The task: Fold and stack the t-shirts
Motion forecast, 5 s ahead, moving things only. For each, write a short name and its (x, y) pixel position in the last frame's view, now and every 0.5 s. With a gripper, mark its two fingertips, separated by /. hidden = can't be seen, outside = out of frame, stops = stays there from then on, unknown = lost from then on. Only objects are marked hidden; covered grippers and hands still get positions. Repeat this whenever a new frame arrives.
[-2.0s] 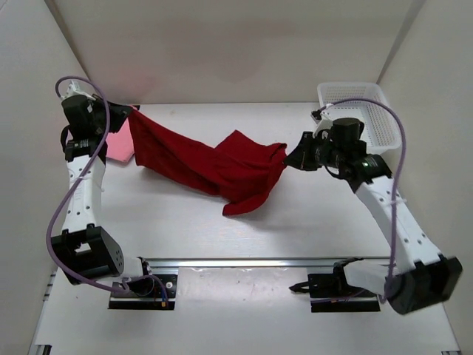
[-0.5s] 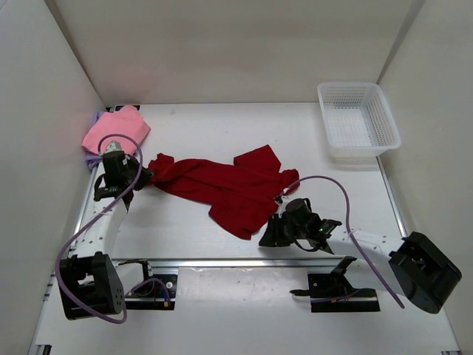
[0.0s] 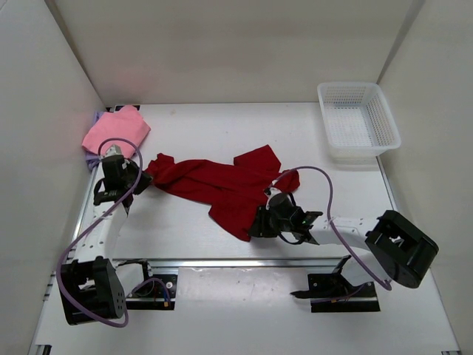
dark red t-shirt: (228, 187) (228, 187) (228, 187) (228, 187) (229, 183) (229, 177) (231, 169) (238, 134) (239, 124) (228, 176) (229, 176)
robot's left gripper: (151, 176)/(151, 176) (155, 175)/(155, 175) (156, 174)/(156, 174) (157, 174)/(157, 174) (174, 160)/(174, 160) (127, 81)/(127, 81) (155, 111)/(155, 111) (109, 45)/(109, 45) (134, 137)/(134, 137) (152, 204)/(152, 204) (147, 198)/(147, 198)
robot's right gripper: (249, 234)/(253, 234) (246, 235)/(250, 235) (246, 238)/(250, 237) (247, 239)/(247, 239) (271, 222)/(271, 222) (317, 117)/(317, 117) (296, 86)/(296, 86) (361, 20)/(361, 20) (325, 165)/(325, 165) (309, 223)/(309, 223) (315, 204)/(315, 204)

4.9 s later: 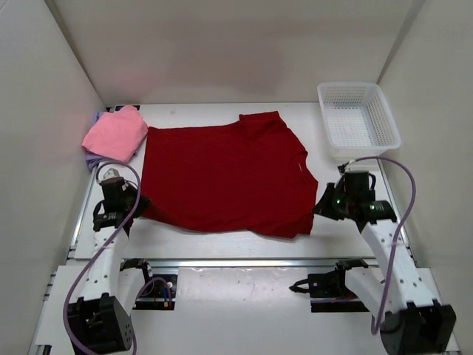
dark red t-shirt: (229, 177) (229, 170) (228, 167) (227, 164) (225, 162) (225, 162) (226, 162) (227, 162) (229, 163) (229, 163) (233, 166)
robot's left gripper: (149, 200)/(149, 200) (146, 195)/(146, 195) (142, 191)/(142, 191) (144, 186)/(144, 186) (138, 189)/(140, 185) (138, 197)/(142, 191) (144, 208)/(147, 202) (146, 203)/(146, 203) (146, 203)/(146, 203) (145, 205)/(147, 202) (167, 185)/(171, 182)
robot's right gripper: (313, 211)/(313, 211) (307, 175)/(307, 175) (304, 157)/(304, 157) (300, 152)/(300, 152) (294, 144)/(298, 145) (302, 186)/(304, 186) (304, 193)/(309, 196) (303, 195)/(303, 195) (313, 191)/(314, 191) (310, 182)/(310, 182) (295, 195)/(295, 195)

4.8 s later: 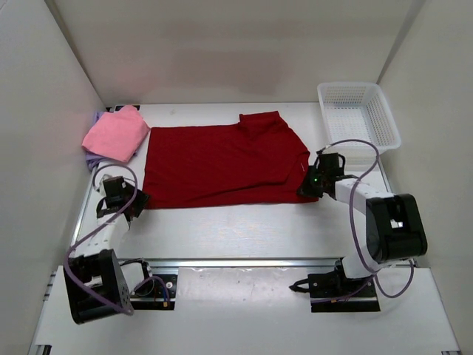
dark red t-shirt: (229, 163) (238, 168) (244, 173) (245, 174) (245, 174) (245, 174) (245, 174) (245, 175) (244, 180) (247, 187) (248, 192)
robot's left gripper: (143, 204)/(149, 195) (179, 193)/(182, 190) (190, 197)/(195, 194) (193, 195)/(199, 192) (196, 195)/(201, 193) (197, 196)/(202, 194) (194, 195)/(199, 193) (178, 200)/(182, 196) (170, 216)/(173, 212) (190, 202)/(194, 199) (179, 212)/(183, 208)
robot's right gripper: (297, 191)/(297, 191) (300, 207)/(300, 207) (298, 206)/(303, 207) (289, 197)/(294, 199) (287, 202)/(291, 204) (278, 191)/(280, 192) (274, 165)/(276, 166) (262, 209)/(262, 209) (265, 225)/(265, 225) (273, 222)/(273, 222) (252, 221)/(252, 221)

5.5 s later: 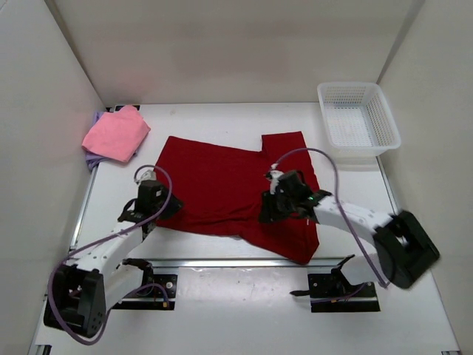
dark red t-shirt: (242, 192) (240, 192) (237, 182) (237, 180) (243, 183) stops
robot's left gripper: (178, 207)/(183, 203) (191, 184)/(196, 180) (168, 197)/(173, 192) (170, 209)/(174, 203) (161, 219)/(165, 212) (166, 187)/(171, 182) (167, 143)/(172, 140) (162, 141)/(170, 137) stops
robot's right gripper: (260, 220)/(264, 219) (297, 210)/(297, 210) (292, 175)/(293, 175) (291, 207)/(291, 207) (305, 217)/(305, 217) (298, 199)/(298, 199) (280, 190)/(280, 190) (271, 189)/(271, 189) (272, 187)/(272, 187) (277, 163)/(277, 163) (283, 156)/(283, 156)

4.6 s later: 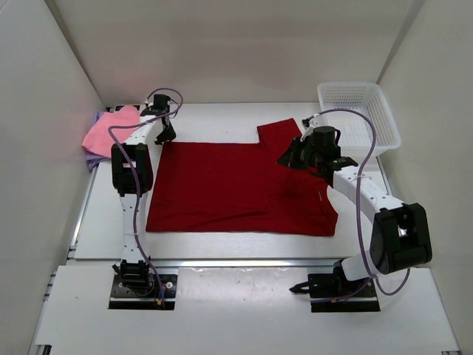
dark red t-shirt: (244, 186) (244, 186) (244, 186) (244, 186) (244, 186) (244, 186) (244, 186) (244, 186) (244, 186) (242, 190) (242, 200)
robot's left gripper: (160, 143)/(169, 140) (160, 142)/(168, 139) (162, 144)/(167, 142) (166, 142)/(166, 142) (165, 151)/(165, 151) (169, 148)/(169, 148) (169, 144)/(169, 144) (171, 140)/(171, 140) (172, 141)/(172, 141) (163, 153)/(163, 153) (158, 165)/(158, 165)
robot's right gripper: (276, 161)/(276, 161) (285, 155)/(285, 155) (293, 148)/(293, 148) (289, 150)/(289, 150) (285, 132)/(291, 134) (287, 121)/(299, 122) (294, 123)/(301, 125) (293, 126)/(293, 126) (294, 120)/(294, 120) (299, 147)/(299, 147) (315, 175)/(315, 175)

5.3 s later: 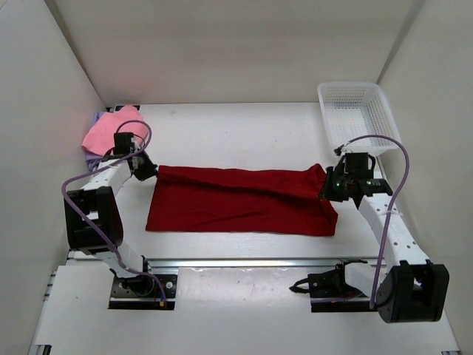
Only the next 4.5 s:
robot's left gripper: (157, 172)/(157, 172) (155, 184)/(157, 182) (175, 169)/(180, 167) (200, 190)/(204, 188) (202, 189)/(206, 188) (203, 183)/(207, 182) (214, 180)/(218, 178) (190, 189)/(193, 185) (186, 185)/(188, 181) (260, 200)/(264, 200)
robot's right gripper: (319, 195)/(319, 195) (323, 211)/(323, 211) (304, 202)/(304, 202) (276, 177)/(287, 177) (279, 199)/(279, 199) (272, 219)/(279, 218) (313, 182)/(320, 185) (321, 177)/(321, 177) (325, 172)/(331, 176) (305, 202)/(305, 202)

